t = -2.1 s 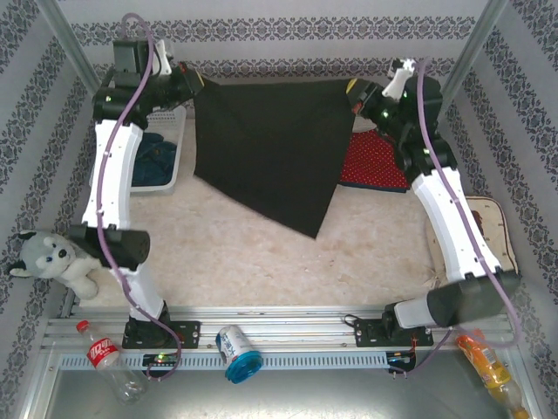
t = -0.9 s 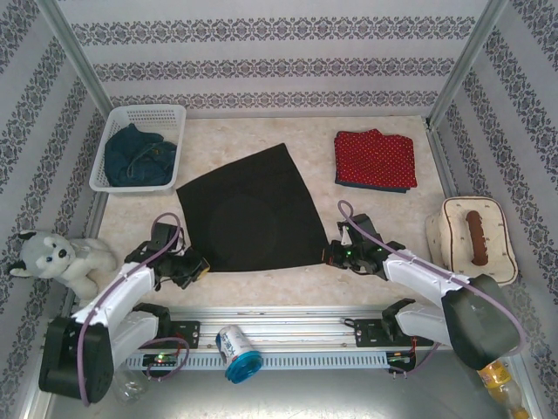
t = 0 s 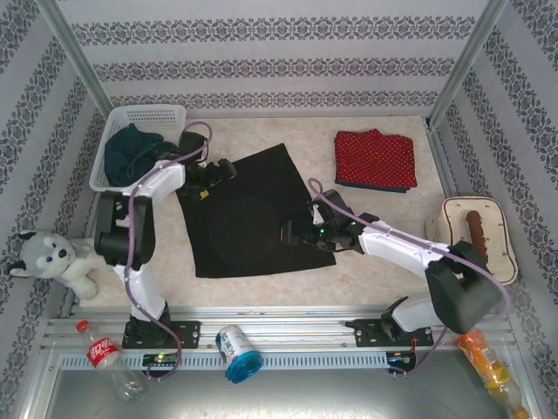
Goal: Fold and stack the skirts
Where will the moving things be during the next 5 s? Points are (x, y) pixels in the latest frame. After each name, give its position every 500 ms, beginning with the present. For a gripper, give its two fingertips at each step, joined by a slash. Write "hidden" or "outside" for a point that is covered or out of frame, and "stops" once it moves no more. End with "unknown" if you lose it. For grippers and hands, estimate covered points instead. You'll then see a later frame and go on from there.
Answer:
black skirt: (253, 221) (259, 208) (263, 194) stops
robot's left gripper: (208, 192)/(231, 176) (221, 172)/(243, 158) (230, 157)/(252, 146) (200, 198)/(224, 182) (181, 234)/(203, 212) (181, 234)/(203, 212) (181, 236)/(202, 214) (181, 236)/(202, 214) (186, 248)/(206, 229) (196, 241)/(209, 227) (200, 240)/(206, 233)
robot's right gripper: (286, 236)/(310, 241) (287, 240)/(313, 248) (289, 226)/(314, 237) (319, 237)/(335, 251) (318, 238)/(329, 252) (320, 243)/(330, 256) (322, 245)/(329, 255) (323, 248)/(329, 256) (326, 246)/(326, 246) (326, 234)/(326, 234) (327, 230)/(327, 230)

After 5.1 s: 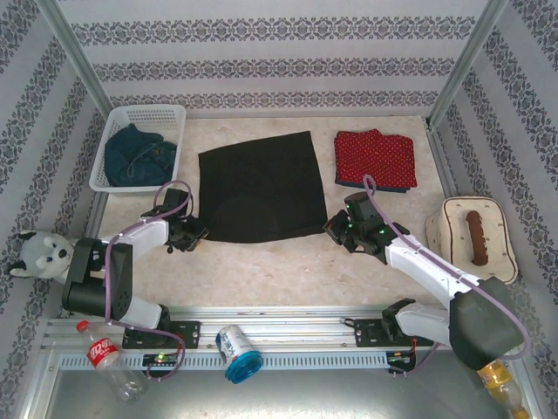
black skirt: (262, 189) (262, 181) (263, 172) (261, 170) (261, 169) (261, 169) (261, 169) (262, 181) (263, 207) stops
robot's left gripper: (200, 240)/(205, 235) (197, 219)/(197, 219) (199, 172)/(199, 172) (195, 173)/(195, 173) (196, 175)/(196, 175) (191, 163)/(207, 144) (208, 164)/(224, 144) (213, 182)/(231, 163) (206, 202)/(226, 184) (212, 196)/(232, 178) (197, 188)/(220, 173)
robot's right gripper: (327, 229)/(327, 229) (333, 210)/(333, 210) (325, 141)/(325, 141) (313, 128)/(313, 128) (309, 125)/(309, 125) (297, 111)/(315, 123) (287, 134)/(306, 149) (286, 158)/(303, 175) (290, 193)/(309, 212) (270, 164)/(287, 181) (275, 167)/(293, 184)

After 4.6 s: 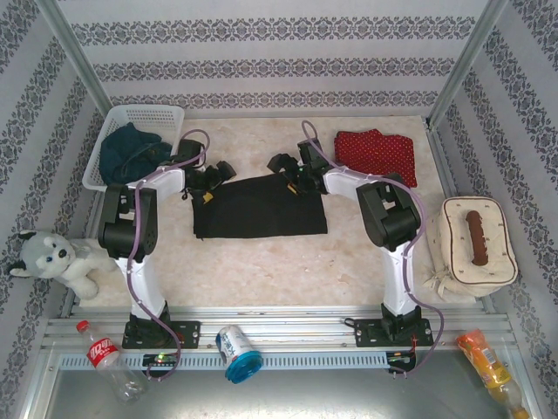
black skirt: (262, 206) (264, 205) (265, 206) (255, 204) (248, 203) (259, 204) (264, 204) (266, 204) stops
robot's left gripper: (212, 195)/(232, 177) (194, 197)/(215, 184) (200, 227)/(212, 218) (211, 218)/(212, 217) (193, 199)/(194, 198) (236, 195)/(237, 195) (267, 204)/(268, 204) (274, 208)/(276, 208) (269, 199)/(287, 198) (247, 176)/(273, 166) (254, 189)/(277, 178)
robot's right gripper: (272, 168)/(290, 185) (275, 168)/(293, 185) (281, 192)/(301, 207) (281, 190)/(299, 206) (287, 212)/(292, 217) (286, 220)/(286, 220) (284, 218)/(284, 218) (284, 218)/(284, 218) (292, 216)/(294, 218) (296, 200)/(296, 200) (284, 222)/(284, 222)

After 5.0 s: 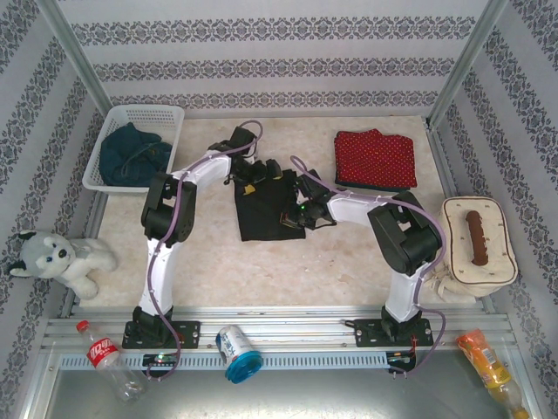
black skirt: (269, 206) (265, 213) (265, 213) (263, 213) (269, 210) (266, 206) (266, 205) (266, 205) (266, 206) (283, 195) (310, 170)
robot's left gripper: (254, 189)/(277, 178) (242, 217)/(262, 199) (231, 180)/(254, 179) (246, 186)/(253, 187) (242, 193)/(242, 193) (216, 198)/(238, 194) (244, 196)/(267, 182) (242, 206)/(264, 192) (242, 206)/(264, 192) (227, 203)/(249, 187) (207, 203)/(230, 186)
robot's right gripper: (284, 222)/(284, 222) (292, 195)/(292, 195) (293, 197)/(308, 203) (286, 209)/(301, 215) (291, 191)/(291, 191) (286, 186)/(303, 190) (287, 189)/(306, 195) (284, 193)/(300, 201) (286, 201)/(288, 202) (303, 189)/(303, 189) (325, 153)/(325, 153)

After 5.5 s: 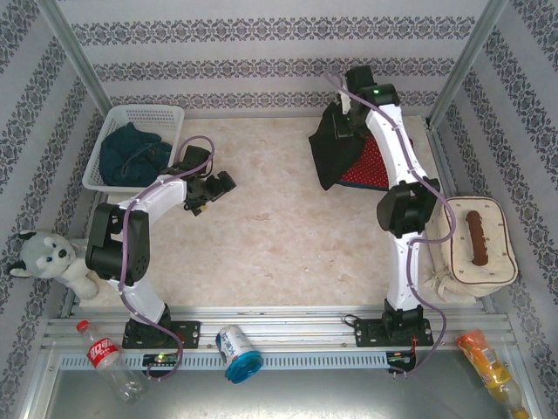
black skirt: (337, 146) (350, 145) (364, 148) (371, 155) (373, 156) stops
robot's left gripper: (206, 205)/(229, 188) (206, 205)/(229, 189) (205, 208)/(229, 191) (203, 210)/(227, 194) (202, 213)/(226, 197) (204, 213)/(227, 197) (204, 215)/(227, 199) (202, 211)/(225, 194) (176, 192)/(200, 173) (131, 170)/(155, 150) (137, 170)/(149, 146)
robot's right gripper: (346, 133)/(346, 133) (360, 132)/(360, 132) (387, 148)/(387, 148) (395, 153)/(395, 153) (398, 162)/(412, 168) (407, 146)/(413, 150) (394, 141)/(394, 141) (377, 142)/(379, 143) (355, 161)/(362, 165) (358, 145)/(384, 159) (372, 160)/(400, 174)

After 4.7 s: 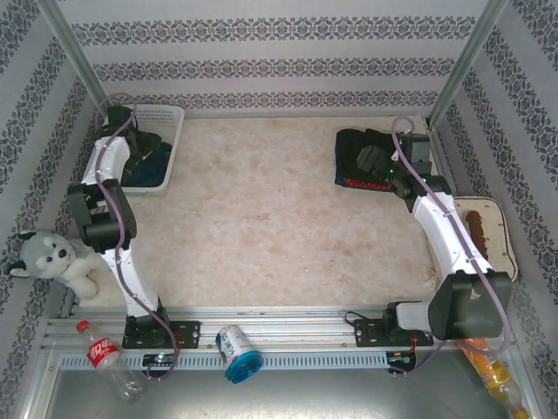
blue denim skirt: (136, 158) (139, 147) (142, 145) (165, 160) (189, 174) (208, 186) (208, 186) (208, 186) (205, 183) (201, 179) (195, 181)
robot's left gripper: (129, 171)/(149, 150) (140, 159)/(146, 140) (139, 132)/(139, 132) (118, 86)/(118, 85) (117, 30)/(117, 30) (151, 105)/(175, 92) (188, 200)/(220, 204) (198, 234)/(217, 219) (212, 220)/(212, 220) (197, 191)/(197, 190) (193, 180)/(193, 180)
robot's right gripper: (367, 156)/(394, 170) (371, 161)/(398, 175) (370, 162)/(396, 176) (368, 159)/(393, 174) (291, 157)/(313, 151) (240, 167)/(259, 154) (267, 201)/(279, 177) (266, 204)/(275, 177) (257, 229)/(262, 200) (254, 213)/(259, 185) (230, 229)/(232, 199)

